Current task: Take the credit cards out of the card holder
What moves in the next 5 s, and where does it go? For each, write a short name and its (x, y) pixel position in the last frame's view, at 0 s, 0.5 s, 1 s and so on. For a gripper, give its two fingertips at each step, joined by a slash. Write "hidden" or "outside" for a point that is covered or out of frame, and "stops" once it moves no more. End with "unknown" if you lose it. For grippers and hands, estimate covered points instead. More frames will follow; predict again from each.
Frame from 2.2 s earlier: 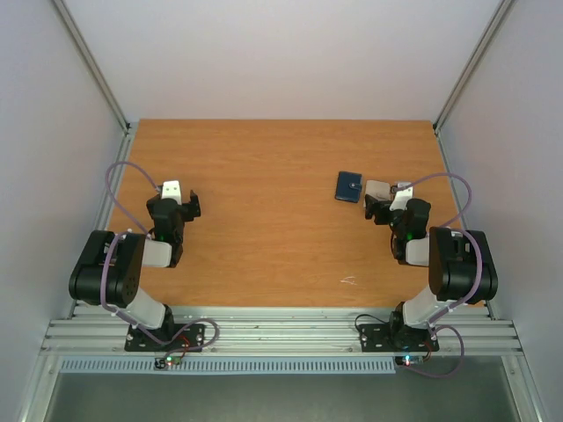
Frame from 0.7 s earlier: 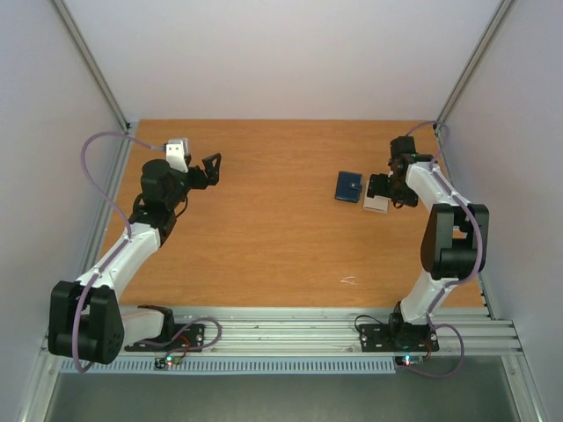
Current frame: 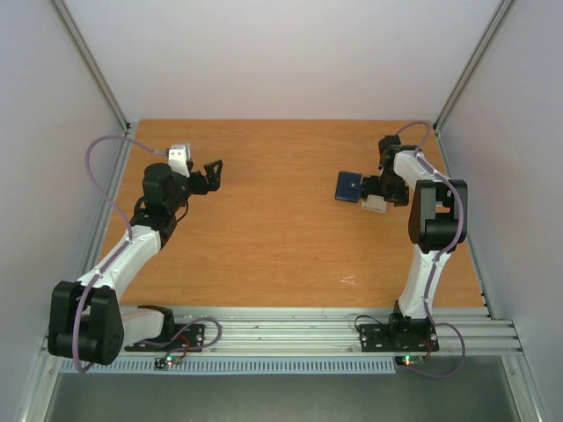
beige card holder: (376, 197) (375, 197) (376, 197) (376, 196) (376, 185) (316, 181) (245, 181) (225, 190) (241, 210) (253, 224) (260, 234)
robot's left gripper: (193, 162)/(221, 163) (194, 163)/(222, 164) (194, 165)/(223, 167) (198, 165)/(226, 169) (206, 152)/(230, 151) (216, 151)/(235, 157) (203, 162)/(216, 170) (212, 177)/(213, 178) (240, 195)/(240, 199) (244, 212)/(244, 217) (244, 208)/(245, 230)
robot's right gripper: (365, 204)/(393, 201) (358, 200)/(386, 197) (360, 205)/(388, 202) (364, 206)/(384, 204) (364, 195)/(382, 193) (274, 177)/(289, 160) (226, 203)/(235, 178) (231, 221)/(243, 179) (271, 225)/(270, 177) (262, 223)/(260, 208) (274, 230)/(274, 228)

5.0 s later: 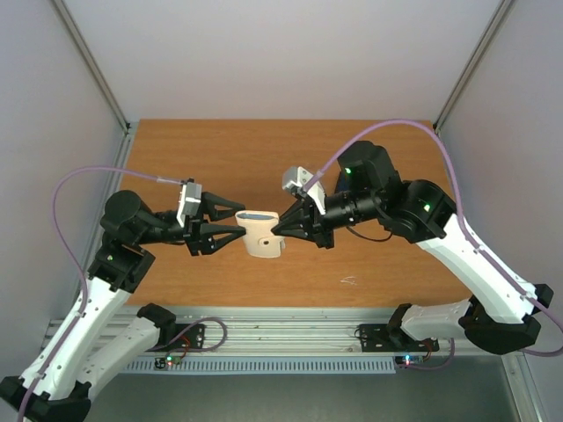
beige card holder: (260, 234) (250, 219) (241, 191) (237, 190) (234, 189) (234, 187) (232, 184) (227, 180) (223, 176) (224, 178) (229, 187)
robot's left gripper: (244, 208)/(245, 230) (247, 223)/(247, 226) (238, 192)/(240, 193) (237, 190)/(238, 191) (234, 190)/(236, 191) (236, 190)/(238, 191) (233, 185)/(235, 186) (231, 182)/(233, 183) (225, 178)/(228, 179) (224, 179)/(227, 180) (226, 185)/(228, 186)
robot's right gripper: (274, 230)/(274, 228) (262, 218)/(262, 217) (259, 190)/(266, 173) (242, 197)/(248, 181) (245, 188)/(249, 173) (250, 199)/(251, 184) (246, 193)/(247, 177) (244, 187)/(246, 169) (239, 181)/(244, 160) (236, 180)/(241, 162) (243, 167)/(243, 167)

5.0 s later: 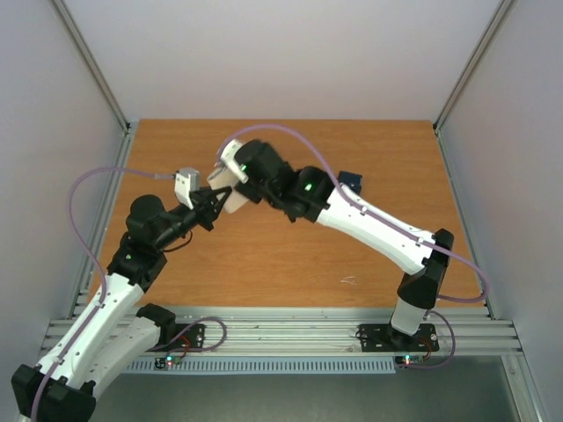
beige card holder: (230, 187) (239, 201) (245, 205) (251, 212) (254, 218) (255, 204) (261, 183) (247, 178) (236, 174) (246, 178) (258, 181)
robot's left gripper: (227, 187)/(229, 189) (237, 204)/(238, 208) (242, 202)/(243, 205) (249, 211)/(249, 214) (253, 218)/(253, 222) (242, 184)/(253, 207) (231, 181)/(251, 199) (226, 179)/(248, 197) (210, 178)/(238, 191) (227, 185)/(239, 198) (228, 190)/(240, 200)
robot's right gripper: (246, 163)/(246, 163) (273, 188)/(277, 170) (280, 219)/(281, 195) (274, 215)/(275, 194) (272, 233)/(268, 210) (263, 211)/(263, 211) (269, 189)/(269, 189) (254, 189)/(254, 189) (255, 189)/(255, 189) (270, 183)/(270, 183) (269, 194)/(269, 194)

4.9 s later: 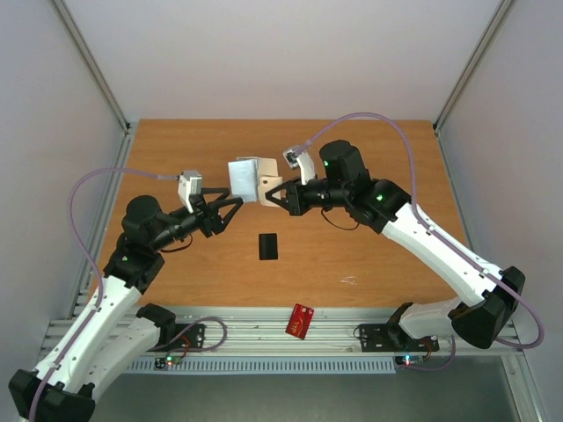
beige card holder: (255, 181) (270, 182) (278, 189) (269, 206) (263, 213) (257, 210) (255, 207) (254, 209) (262, 207) stops
robot's left gripper: (228, 190)/(241, 200) (228, 193)/(240, 203) (225, 198)/(238, 207) (235, 208)/(246, 231) (244, 214)/(245, 247) (246, 223)/(246, 230) (243, 216)/(244, 218) (243, 223)/(244, 225) (241, 217)/(243, 229) (238, 213)/(240, 222) (236, 213)/(237, 218)
robot's right gripper: (268, 195)/(268, 195) (278, 195)/(278, 195) (285, 202)/(285, 202) (289, 221)/(289, 221) (286, 227)/(286, 227) (283, 224)/(283, 224) (284, 219)/(289, 201) (266, 216)/(268, 210) (269, 212)/(269, 212) (272, 216)/(272, 216) (276, 213)/(276, 213)

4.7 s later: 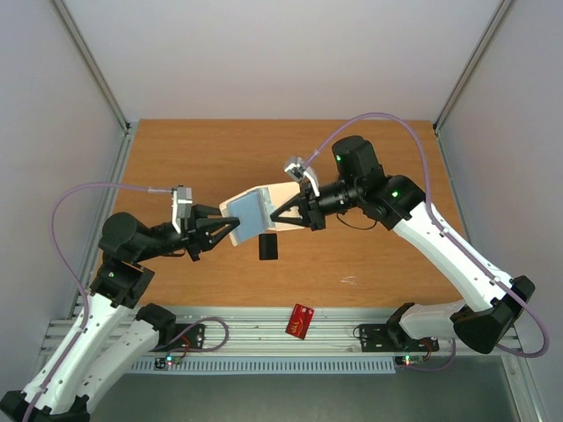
beige card holder: (262, 211) (265, 209) (262, 206) (250, 205) (243, 207) (242, 210) (240, 213) (239, 210) (245, 206) (269, 200) (249, 209)
robot's left gripper: (237, 213)/(238, 219) (236, 214)/(237, 216) (236, 205)/(238, 211) (235, 204)/(238, 212) (239, 209)/(240, 211) (219, 201)/(221, 202) (230, 217)/(231, 218) (229, 213)/(230, 214) (227, 210)/(232, 214) (192, 190)/(202, 193) (240, 216)/(242, 220)
robot's right gripper: (272, 216)/(272, 216) (277, 215)/(277, 215) (265, 216)/(265, 216) (252, 211)/(252, 211) (249, 217)/(249, 217) (258, 221)/(264, 191) (265, 219)/(272, 190) (265, 229)/(265, 198) (263, 209)/(263, 208) (289, 194)/(289, 194) (254, 216)/(255, 215)

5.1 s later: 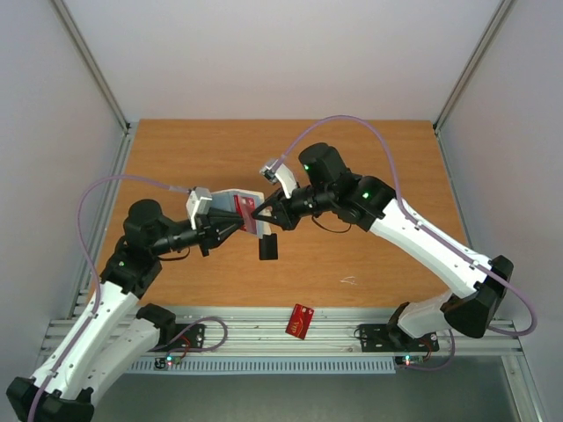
beige card holder: (238, 213) (238, 214) (238, 212) (241, 211) (255, 205) (275, 195) (295, 184) (292, 182) (287, 178) (286, 178) (282, 178)
red credit card: (245, 214) (249, 217) (250, 215) (252, 214) (249, 213) (243, 210) (236, 207) (232, 216) (231, 222) stops
robot's left gripper: (240, 216)/(243, 221) (237, 216)/(239, 223) (240, 214)/(241, 219) (241, 216)/(241, 216) (240, 216)/(240, 216) (238, 218)/(238, 218) (230, 207)/(230, 207) (224, 224)/(224, 224) (225, 222)/(225, 222) (208, 221)/(226, 218) (223, 185)/(236, 206)
robot's right gripper: (253, 215)/(253, 214) (258, 218)/(258, 217) (258, 217)/(258, 216) (263, 211)/(263, 209) (266, 216)/(266, 210) (279, 212)/(279, 210) (311, 188)/(312, 187) (302, 191)/(303, 190) (302, 178)/(303, 178) (302, 180)/(302, 179) (302, 185)/(302, 184)

